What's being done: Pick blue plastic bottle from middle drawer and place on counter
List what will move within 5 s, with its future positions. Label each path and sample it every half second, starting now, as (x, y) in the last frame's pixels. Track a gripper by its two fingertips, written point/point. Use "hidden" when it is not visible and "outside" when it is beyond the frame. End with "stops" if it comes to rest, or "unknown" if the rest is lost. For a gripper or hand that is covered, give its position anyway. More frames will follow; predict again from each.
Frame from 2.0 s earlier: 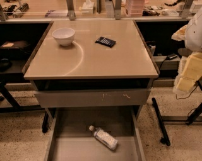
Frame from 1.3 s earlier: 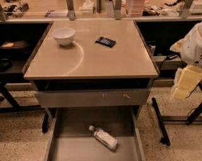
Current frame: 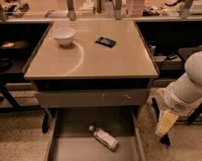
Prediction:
robot gripper: (157, 91)/(158, 134) (148, 107)/(148, 145) (144, 114)/(142, 150) (142, 118)/(139, 152) (136, 123)/(132, 155) (131, 123)/(127, 155) (126, 124)/(123, 156) (114, 128)/(113, 160) (104, 129)/(104, 160) (105, 129)/(104, 160) (109, 126)/(106, 158)

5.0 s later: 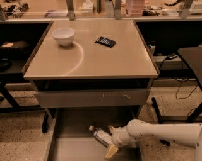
clear blue plastic bottle: (104, 138) (104, 138) (104, 138) (104, 138) (103, 138) (102, 139) (100, 139) (104, 133) (108, 128) (114, 129) (118, 125)
robot gripper: (109, 126)/(106, 158) (114, 126)/(109, 157) (115, 129)/(109, 156) (115, 132)/(108, 157) (113, 134)/(107, 155) (112, 135)/(107, 153) (110, 136)/(106, 150) (114, 130)/(112, 145) (119, 123)/(117, 141) (124, 125)/(122, 142) (129, 121)/(127, 139)

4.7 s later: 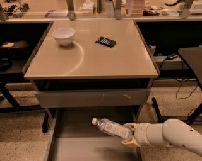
clear blue plastic bottle: (114, 129) (120, 124) (128, 118) (131, 108) (124, 92) (113, 65) (107, 54) (104, 48) (107, 40) (110, 33) (112, 34)
robot gripper: (124, 125)/(122, 142) (131, 119)/(129, 138) (139, 112)/(138, 133) (143, 101)/(142, 123) (137, 84)/(137, 107) (127, 55)/(127, 79) (121, 44)/(122, 68) (118, 38)/(118, 61) (120, 32)/(119, 53) (123, 27)/(121, 45) (125, 29)/(122, 46)

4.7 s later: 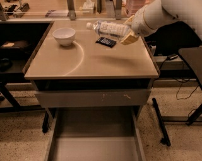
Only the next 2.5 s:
clear blue plastic bottle: (111, 30) (113, 35) (116, 41) (117, 44) stops
robot gripper: (123, 25)/(121, 42) (125, 32)/(122, 47) (127, 39)/(124, 52) (128, 43)/(124, 56) stops

